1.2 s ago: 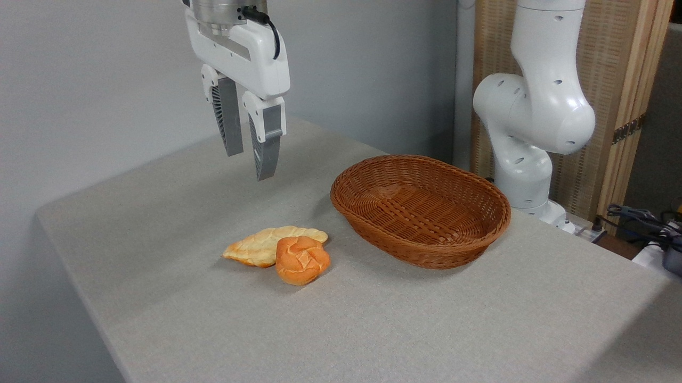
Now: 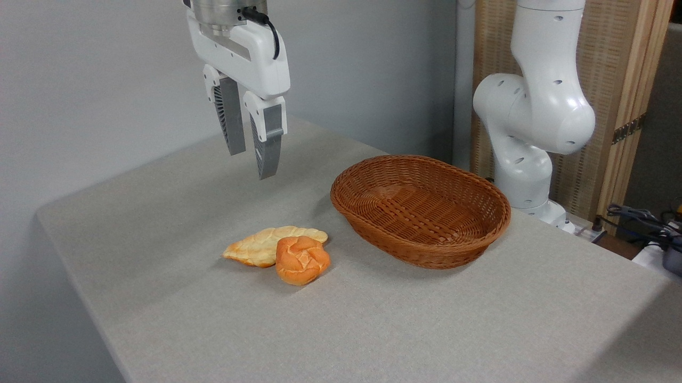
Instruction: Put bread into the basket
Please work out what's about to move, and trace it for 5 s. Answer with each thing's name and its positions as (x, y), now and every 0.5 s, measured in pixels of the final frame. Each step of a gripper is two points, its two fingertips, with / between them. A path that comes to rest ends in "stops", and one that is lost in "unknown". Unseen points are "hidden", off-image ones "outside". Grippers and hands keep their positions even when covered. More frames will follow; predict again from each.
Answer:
round orange bread roll: (303, 261) (303, 261) (303, 261) (303, 261) (303, 261) (303, 261) (302, 262) (300, 263) (302, 265) (305, 231) (333, 189)
robot gripper: (238, 152)/(267, 177) (237, 152)/(267, 176) (237, 152)/(267, 176) (237, 152)/(266, 176) (245, 161)/(274, 184) (287, 207)/(299, 230) (300, 234)/(309, 261) (303, 253)/(314, 287) (303, 256)/(312, 282) (307, 223)/(314, 243) (337, 185)/(343, 201)

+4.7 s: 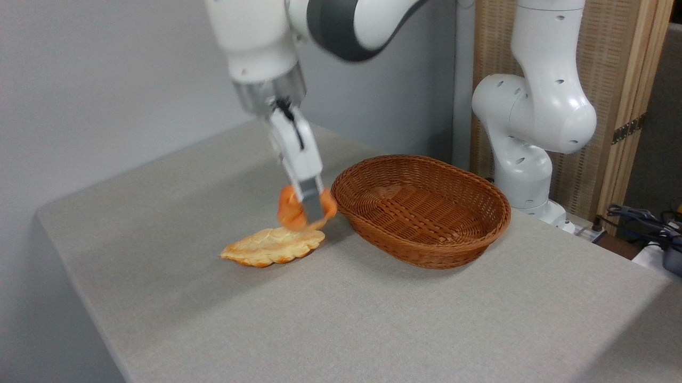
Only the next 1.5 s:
round orange bread roll: (307, 207) (351, 177) (378, 176) (390, 190)
robot gripper: (310, 201)/(317, 220) (354, 174)/(361, 188) (369, 162)/(379, 181) (365, 159)/(379, 188)

